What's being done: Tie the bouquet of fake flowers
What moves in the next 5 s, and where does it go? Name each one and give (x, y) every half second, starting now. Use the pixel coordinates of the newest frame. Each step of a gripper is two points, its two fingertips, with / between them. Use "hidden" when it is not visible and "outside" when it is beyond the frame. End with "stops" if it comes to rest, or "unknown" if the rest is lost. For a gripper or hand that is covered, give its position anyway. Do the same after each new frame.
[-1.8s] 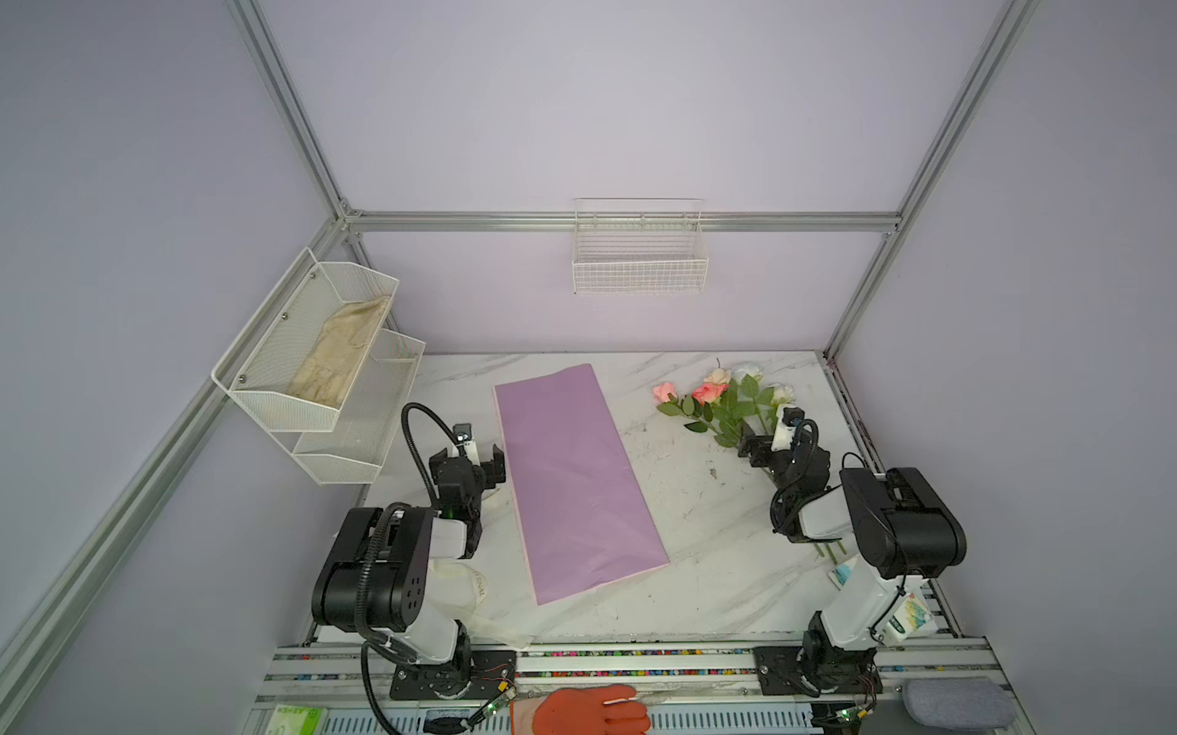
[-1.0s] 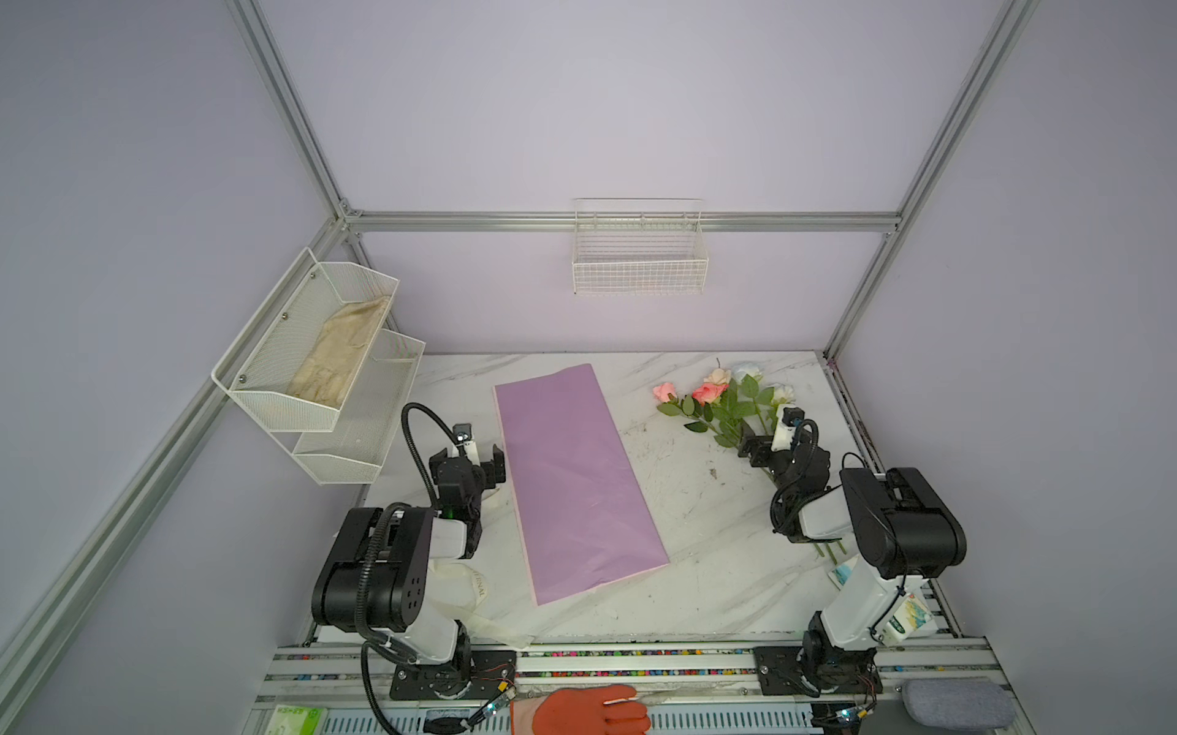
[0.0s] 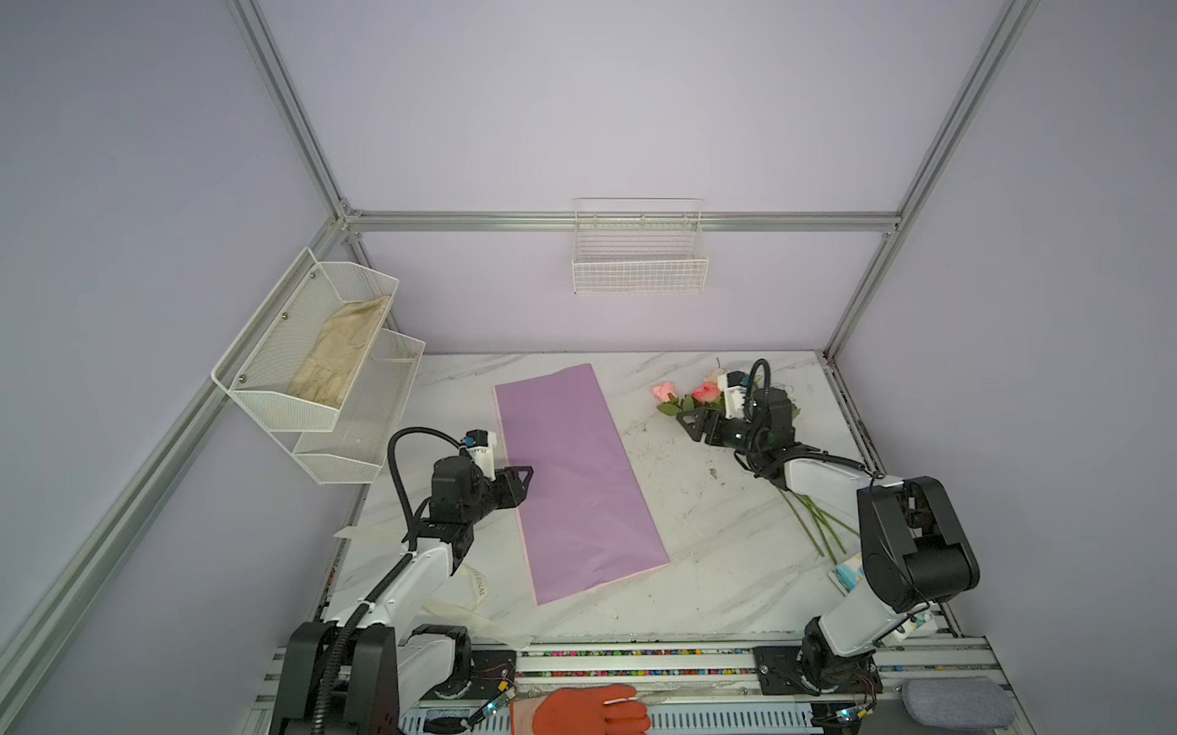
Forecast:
light pink rose: (732, 443) (732, 443) (732, 443) (732, 443) (732, 443) (732, 443) (732, 443) (746, 440) (767, 435) stops
coral pink rose: (758, 458) (758, 458) (758, 458) (758, 458) (758, 458) (758, 458) (758, 458) (768, 455) (783, 452) stops
pale peach rose: (765, 452) (765, 452) (765, 452) (765, 452) (765, 452) (765, 452) (765, 452) (776, 450) (793, 447) stops
pale blue rose: (780, 447) (780, 447) (780, 447) (780, 447) (780, 447) (780, 447) (780, 447) (789, 447) (804, 447) stops
robot's left gripper: (515, 473)/(532, 470) (529, 514)/(546, 505) (521, 525)/(540, 514) (526, 522)/(543, 511) (536, 512)/(551, 500) (547, 495)/(549, 493) (552, 482)/(552, 482) (560, 470)/(560, 470) (569, 463)/(569, 463) (577, 438)/(578, 438) (579, 439)/(580, 439)
robot's right gripper: (676, 417)/(696, 419) (639, 459)/(656, 458) (631, 480)/(649, 480) (629, 481)/(644, 481) (627, 480)/(642, 480) (626, 480)/(642, 479) (662, 430)/(685, 431) (696, 424)/(721, 431) (724, 413)/(746, 421) (633, 479)/(651, 449) (600, 517)/(617, 480)

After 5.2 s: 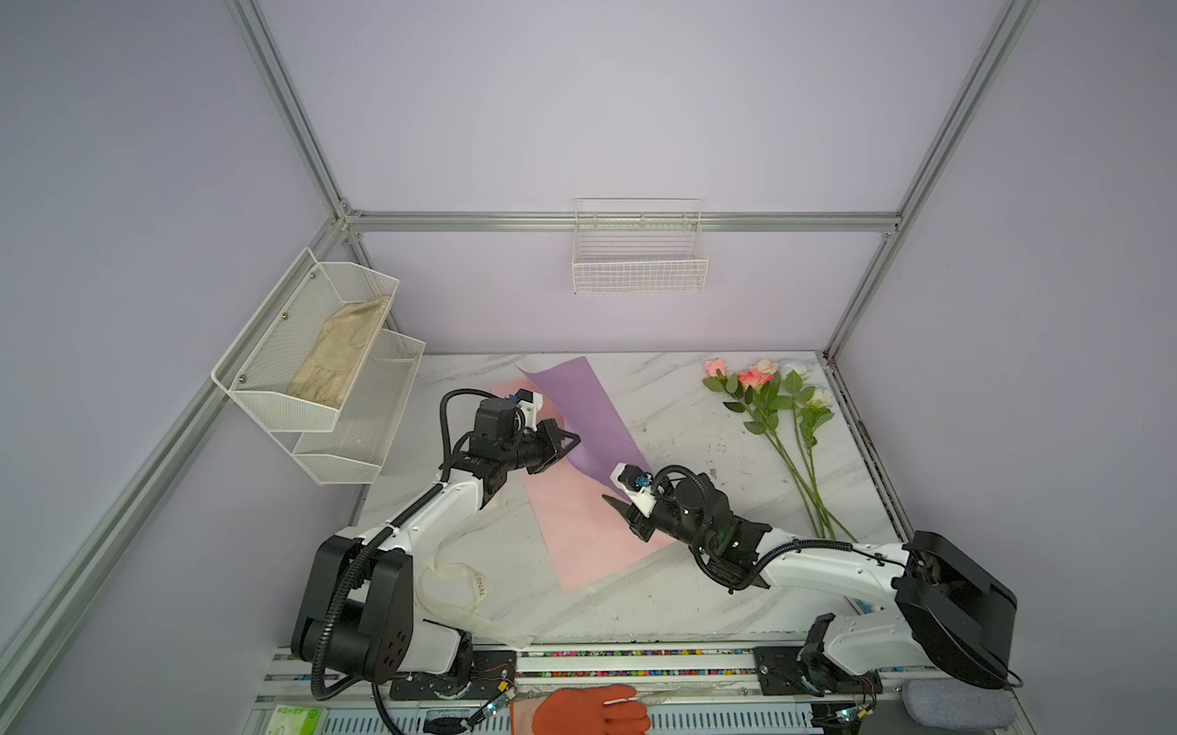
pink and purple wrapping paper: (590, 472) (596, 476) (612, 464) (628, 453) (622, 467) (605, 485) stops
robot's left gripper: (579, 439)/(579, 439) (543, 439)/(565, 428) (565, 463)/(576, 458) (572, 481)/(579, 478) (579, 516)/(585, 514) (559, 529)/(573, 523) (559, 501)/(577, 496) (536, 468)/(568, 462) (506, 456)/(548, 450) (532, 472)/(571, 471) (534, 477)/(573, 476)
robot's right gripper: (604, 496)/(615, 478) (644, 456)/(645, 455) (705, 433)/(705, 433) (761, 430)/(762, 430) (752, 434)/(752, 434) (736, 438)/(743, 441) (721, 426)/(736, 431) (693, 461)/(708, 464) (787, 408)/(803, 417) (770, 431)/(780, 434) (768, 431)/(770, 431)

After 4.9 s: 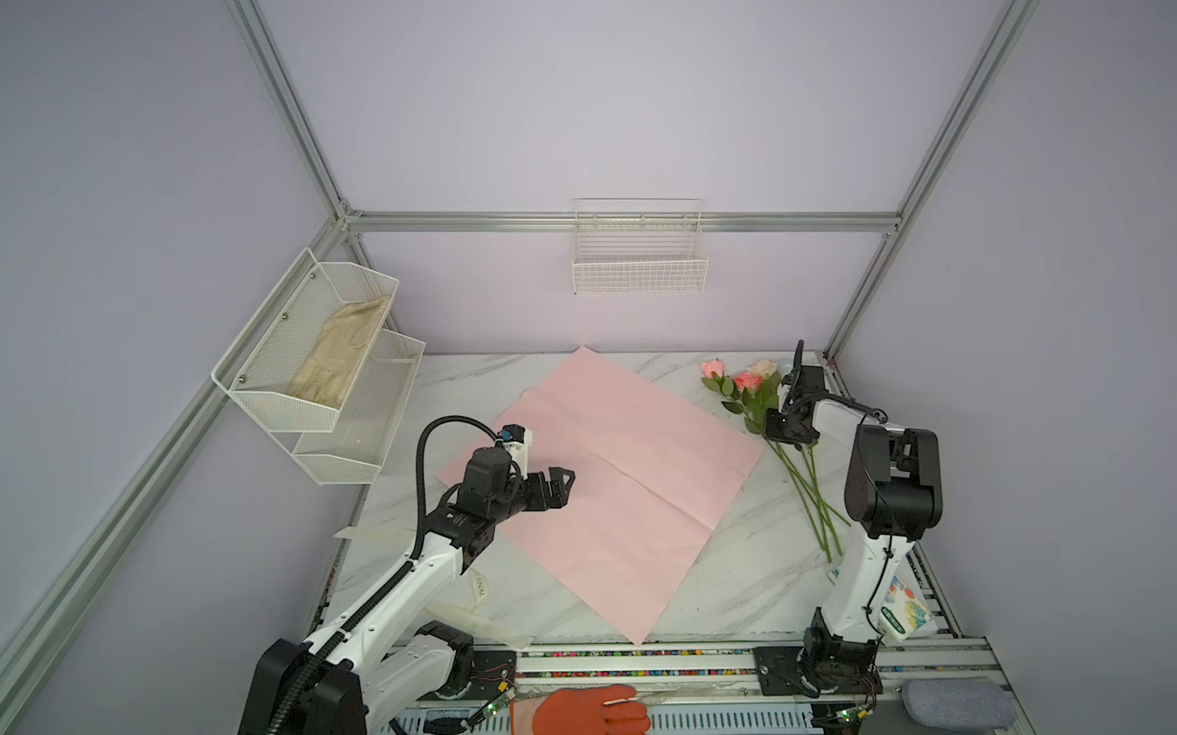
light pink rose: (767, 435) (764, 435) (763, 435) (763, 435) (769, 434) (743, 413) (649, 414) (599, 428) (585, 439) stops
robot's left gripper: (534, 477)/(573, 475) (533, 479)/(573, 477) (533, 481)/(572, 479) (532, 481)/(571, 480) (532, 482)/(571, 480) (532, 482)/(571, 480) (486, 487)/(530, 476) (470, 497)/(515, 482) (471, 498)/(516, 483) (487, 498)/(530, 484) (551, 489)/(589, 485)
robot's right gripper: (769, 432)/(772, 432) (770, 412)/(773, 412) (759, 426)/(768, 426) (755, 433)/(766, 433) (754, 435)/(758, 435) (738, 416)/(740, 415) (652, 412)/(653, 412) (589, 432)/(590, 433) (583, 442)/(585, 443) (584, 437)/(594, 437) (759, 408)/(771, 413)

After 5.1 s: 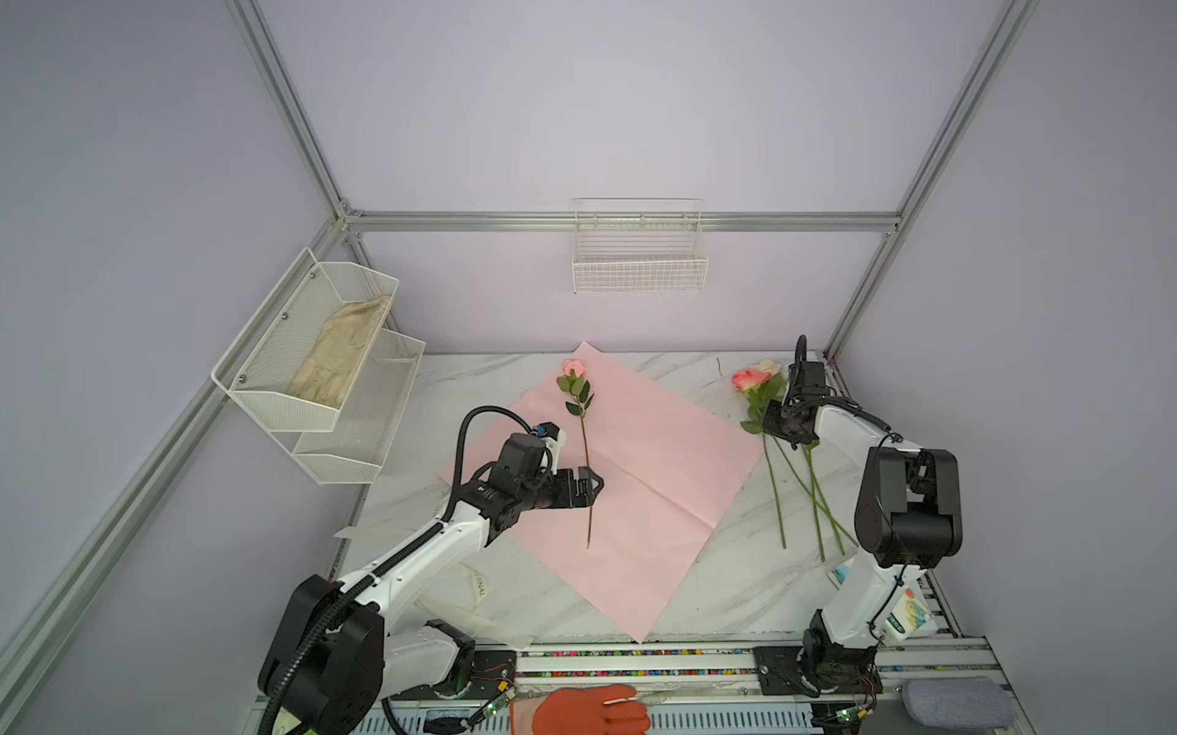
coral pink rose: (763, 447) (763, 447) (780, 445) (761, 408) (622, 439) (604, 421) stops
pale peach rose: (789, 447) (789, 447) (776, 443) (776, 443) (776, 443) (776, 443) (776, 443) (776, 442) (773, 437) (770, 432) (717, 427)
robot's left gripper: (564, 485)/(602, 483) (581, 485)/(619, 485) (580, 483)/(618, 484) (564, 475)/(605, 475) (491, 464)/(536, 449) (482, 476)/(528, 459) (489, 478)/(533, 462) (516, 473)/(558, 461) (579, 490)/(617, 487) (585, 480)/(624, 478) (545, 450)/(589, 446)
robot's right gripper: (765, 423)/(778, 428) (768, 439)/(781, 441) (772, 433)/(775, 432) (748, 394)/(750, 394) (613, 420)/(615, 420) (595, 401)/(597, 402) (592, 411)/(598, 413) (638, 398)/(650, 401) (774, 431)/(787, 438) (767, 439)/(768, 440) (730, 409)/(730, 409)

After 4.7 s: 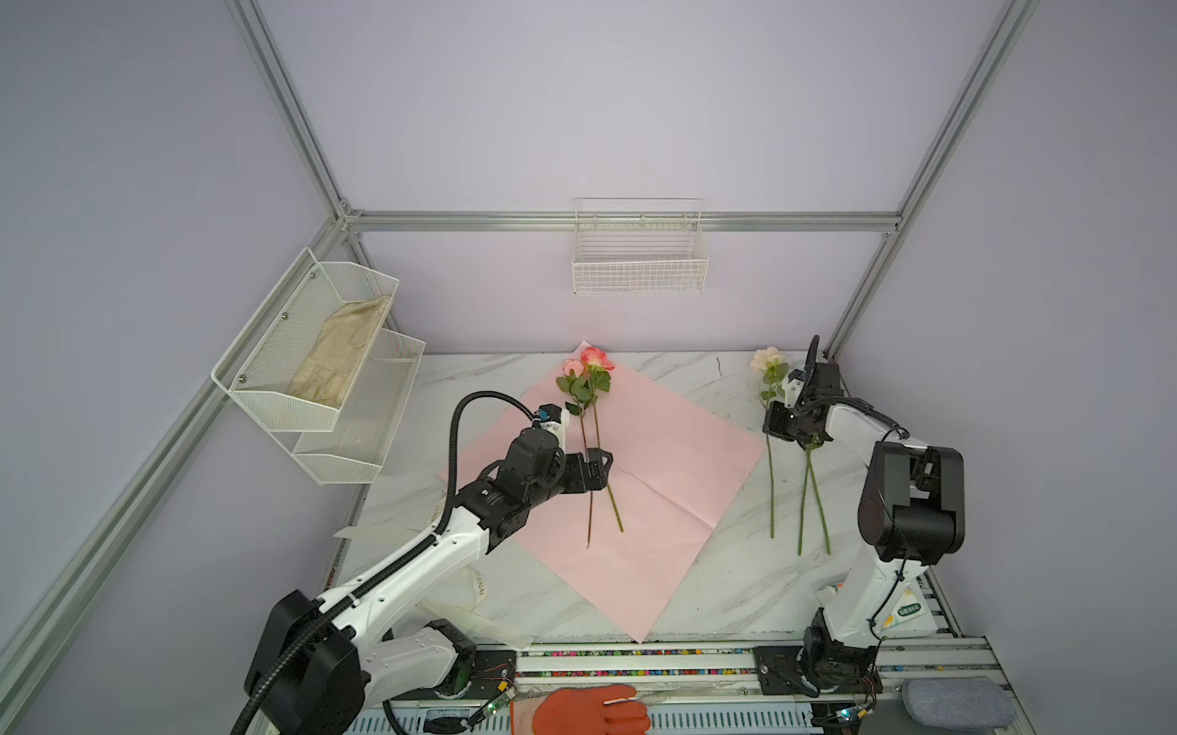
pale peach rose: (769, 430) (682, 425) (620, 425) (605, 430) stops
white rose: (811, 461) (811, 461) (811, 461) (811, 461) (811, 461) (811, 461) (810, 460) (808, 459) (799, 454) (729, 441) (622, 429)
robot's left gripper: (569, 460)/(611, 458) (522, 456)/(567, 448) (509, 462)/(553, 451) (511, 464)/(556, 452) (518, 468)/(561, 457) (581, 485)/(619, 482) (614, 479)/(651, 479) (616, 477)/(653, 477) (614, 478)/(652, 478) (593, 466)/(634, 465) (506, 461)/(545, 443)
robot's right gripper: (764, 426)/(765, 426) (681, 415)/(682, 415) (616, 423)/(616, 423) (595, 432)/(598, 433) (605, 427)/(616, 429) (792, 402)/(805, 409) (806, 439)/(818, 445) (806, 442)/(811, 444) (803, 425)/(806, 427) (742, 409)/(744, 410) (597, 411)/(599, 411)

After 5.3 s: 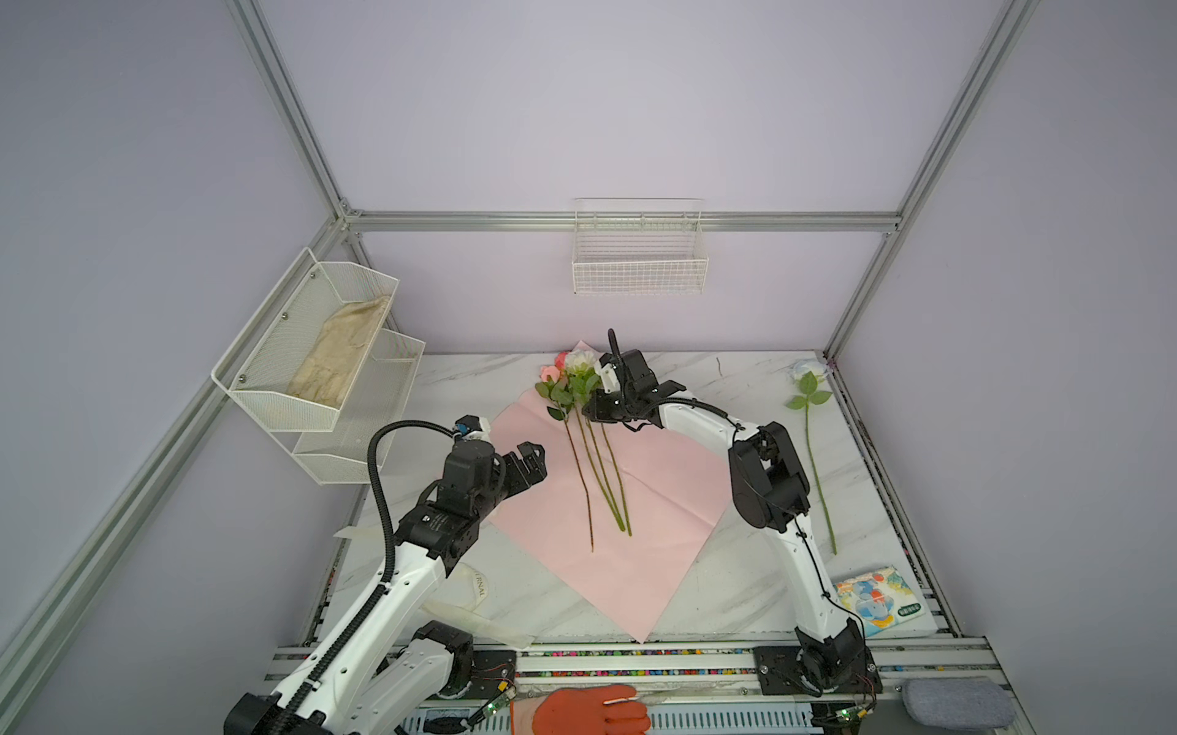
pale blue rose: (811, 447) (811, 447) (811, 447) (811, 447) (774, 438) (712, 424) (651, 411) (618, 423) (611, 429) stops
robot's left gripper: (502, 468)/(542, 450) (527, 467)/(564, 452) (602, 480)/(638, 474) (647, 477)/(683, 475) (665, 462)/(701, 460) (645, 457)/(685, 458) (526, 448)/(568, 432) (494, 464)/(537, 444) (500, 469)/(542, 449) (511, 471)/(553, 454) (542, 512)/(579, 499)
robot's right gripper: (581, 412)/(584, 412) (611, 407)/(623, 408) (788, 423)/(803, 429) (798, 429)/(814, 434) (803, 421)/(811, 423) (807, 400)/(808, 400) (638, 377)/(639, 378) (603, 400)/(604, 400) (593, 416)/(600, 418) (610, 405)/(623, 407) (662, 517)/(678, 521)

